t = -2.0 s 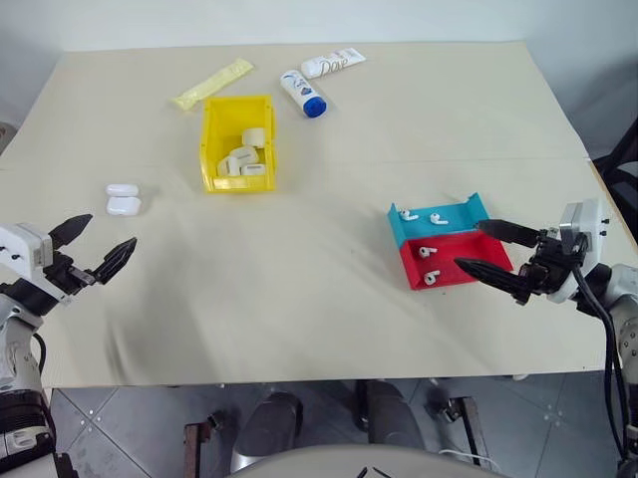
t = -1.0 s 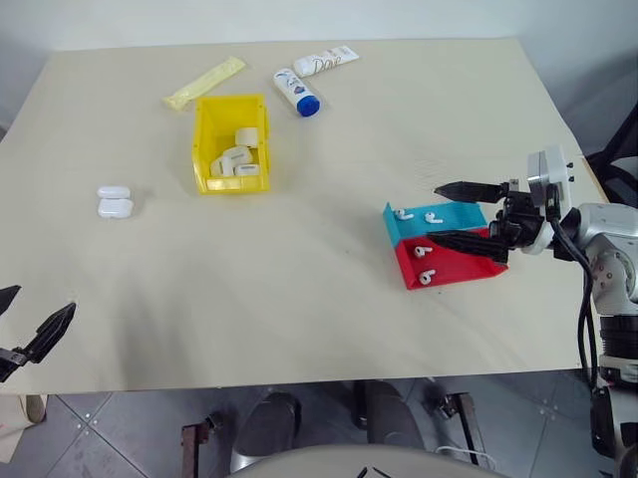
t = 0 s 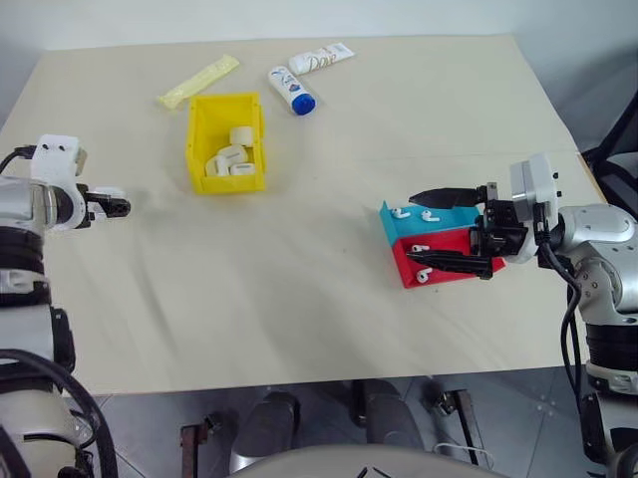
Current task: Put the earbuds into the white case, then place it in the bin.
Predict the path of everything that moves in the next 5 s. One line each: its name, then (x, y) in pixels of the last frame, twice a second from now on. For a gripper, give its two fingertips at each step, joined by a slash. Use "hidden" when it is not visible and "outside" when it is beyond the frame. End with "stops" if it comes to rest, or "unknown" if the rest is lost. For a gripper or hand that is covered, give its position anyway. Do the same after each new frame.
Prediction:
white earbud case: (109, 204) (112, 202) (115, 201) (119, 204) (134, 231) (138, 246) (208, 240) (279, 233) (339, 235) (331, 244) (324, 254)
white earbud: (424, 275) (426, 275) (427, 274) (423, 273) (424, 274) (419, 273) (425, 275) (432, 277) (438, 279) stops
white earbud: (430, 216) (431, 216) (432, 216) (428, 215) (429, 216) (423, 216) (430, 218) (438, 220) (445, 221) stops
red and teal tray: (442, 241) (443, 241) (444, 241) (440, 239) (441, 240) (436, 239) (442, 241) (449, 243) (456, 245) stops
left gripper: (126, 206)/(131, 207) (134, 207)/(143, 210) (136, 206)/(145, 209) (131, 208)/(139, 213) (139, 237)/(147, 247) (141, 252)/(148, 263) (210, 238)/(219, 260) (280, 223)/(291, 256) (339, 219)/(352, 262) (331, 230)/(345, 271) (323, 240)/(339, 281)
right gripper: (408, 200)/(406, 255) (411, 199)/(408, 255) (413, 197)/(410, 252) (414, 197)/(410, 252) (415, 193)/(410, 249) (415, 192)/(409, 247) (446, 219)/(430, 270) (478, 246)/(452, 292) (521, 285)/(484, 326) (495, 262)/(471, 304) (470, 240)/(458, 282)

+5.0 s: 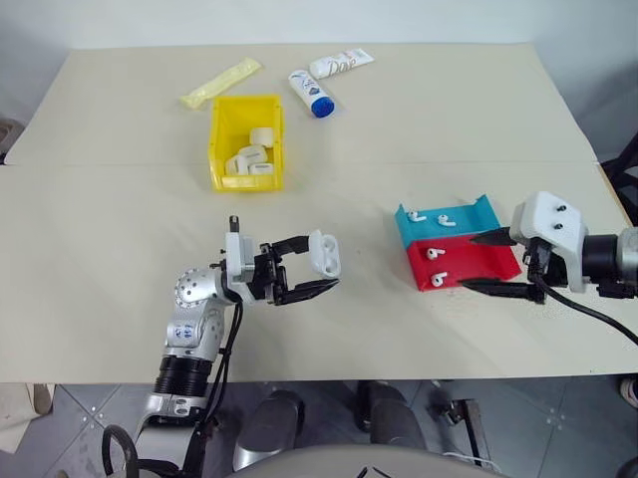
right gripper: (470, 240)/(458, 282) (446, 254)/(444, 288) (436, 255)/(437, 283) (430, 258)/(434, 283) (427, 262)/(431, 286) (425, 262)/(429, 285) (425, 259)/(430, 283) (424, 260)/(429, 284) (423, 262)/(427, 285) (422, 261)/(426, 284) (424, 264)/(424, 277)

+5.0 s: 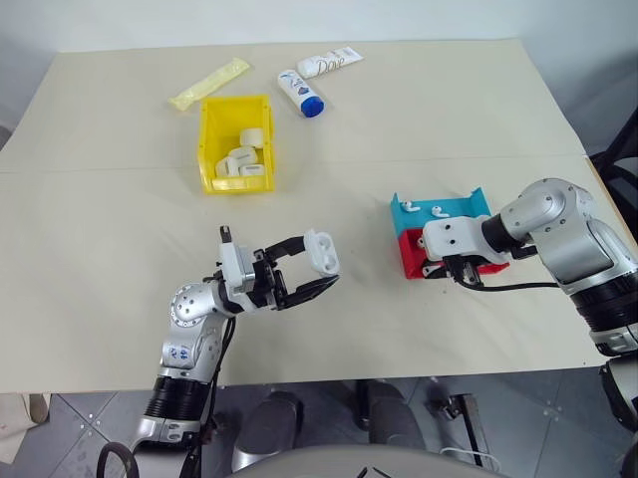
white earbud case: (321, 253) (332, 252) (348, 250) (355, 245) (363, 240) (367, 241) (371, 245) (369, 239) (363, 232) (343, 220) (323, 209)
white earbud: (430, 270) (421, 263) (409, 253) (393, 238) (378, 222) (374, 222) (379, 231) (376, 229) (371, 224) (350, 213) (328, 202)
left gripper: (319, 239)/(339, 277) (330, 238)/(348, 276) (347, 236)/(362, 276) (355, 231)/(369, 273) (363, 227)/(375, 271) (367, 228)/(379, 272) (371, 232)/(383, 275) (369, 226)/(380, 269) (363, 220)/(374, 261) (343, 210)/(355, 248) (323, 200)/(336, 235)
right gripper: (424, 264)/(424, 277) (417, 256)/(415, 270) (407, 244)/(403, 260) (391, 229)/(386, 244) (376, 213)/(369, 228) (372, 213)/(365, 227) (379, 221)/(371, 238) (377, 218)/(368, 242) (391, 221)/(378, 249) (469, 250)/(441, 277) (546, 279)/(505, 306)

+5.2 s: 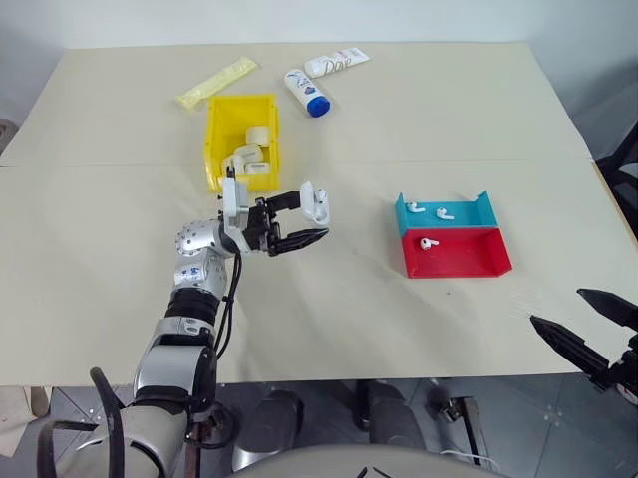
white earbud case: (315, 204) (313, 206) (310, 214) (312, 219) (312, 222) (311, 223) (314, 220) (335, 212) (356, 201) stops
white earbud: (320, 197) (316, 197) (313, 204) (315, 209) (314, 212) (313, 214) (316, 211) (339, 201) (362, 191) (368, 188) (368, 189)
white earbud: (444, 214) (443, 213) (442, 212) (437, 209) (434, 208) (433, 208) (430, 190) (404, 180) (377, 184) (369, 192) (365, 202)
left gripper: (315, 196)/(329, 230) (312, 197)/(330, 230) (307, 204)/(329, 236) (309, 209)/(332, 241) (308, 213)/(332, 244) (308, 214)/(331, 245) (311, 211)/(334, 242) (333, 203)/(352, 236) (355, 193)/(372, 229) stops
right gripper: (577, 291)/(530, 318) (521, 232)/(486, 257) (458, 179)/(438, 201) (446, 191)/(432, 207) (437, 198)/(423, 211) (428, 205)/(419, 214) (426, 187)/(420, 196) (401, 174)/(395, 187) (377, 176)/(369, 190) (370, 185)/(361, 197) (366, 194)/(357, 207)

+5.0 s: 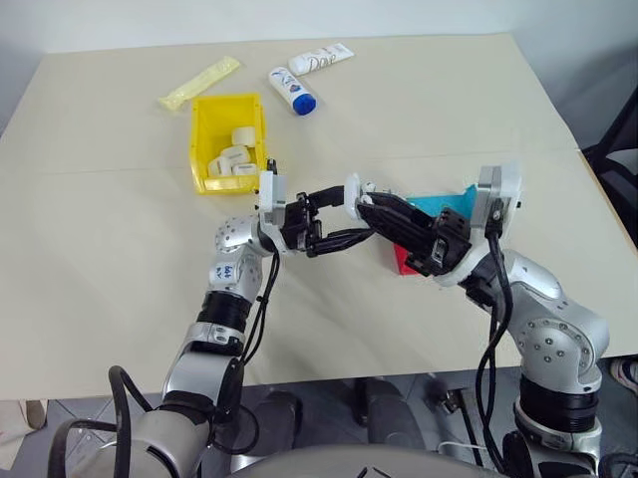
white earbud case: (360, 200) (362, 205) (363, 204) (361, 203) (355, 205) (355, 205) (355, 205) (356, 202) (355, 197) (359, 206) (366, 219)
white earbud: (368, 189) (369, 195) (368, 194) (366, 194) (360, 195) (360, 195) (361, 195) (361, 192) (361, 186) (366, 196) (373, 210)
white earbud: (365, 202) (366, 210) (371, 209) (371, 211) (364, 210) (365, 208) (366, 207) (365, 205) (363, 202) (367, 213) (374, 227)
left gripper: (359, 193)/(375, 231) (361, 198)/(376, 236) (362, 197)/(376, 234) (360, 196)/(372, 232) (354, 197)/(366, 234) (354, 197)/(367, 235) (354, 197)/(368, 234) (354, 195)/(368, 231) (353, 190)/(370, 225) (359, 197)/(370, 232) (367, 206)/(371, 243)
right gripper: (366, 194)/(357, 207) (367, 201)/(358, 215) (371, 202)/(362, 214) (371, 205)/(362, 217) (367, 202)/(357, 219) (371, 198)/(358, 220) (371, 196)/(358, 218) (370, 194)/(357, 215) (369, 190)/(356, 212) (369, 184)/(360, 199) (369, 178)/(365, 184)

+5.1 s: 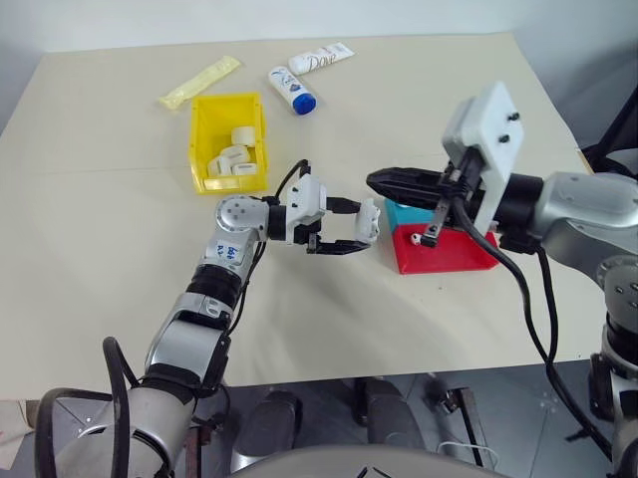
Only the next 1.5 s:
white earbud case: (368, 222) (366, 214) (337, 208) (300, 176)
left gripper: (369, 208)/(371, 245) (365, 199)/(366, 238) (337, 194)/(339, 232) (297, 165)/(307, 198)
right gripper: (369, 176)/(366, 181) (349, 208)/(347, 213) (393, 203)/(390, 208) (427, 210)/(414, 248)

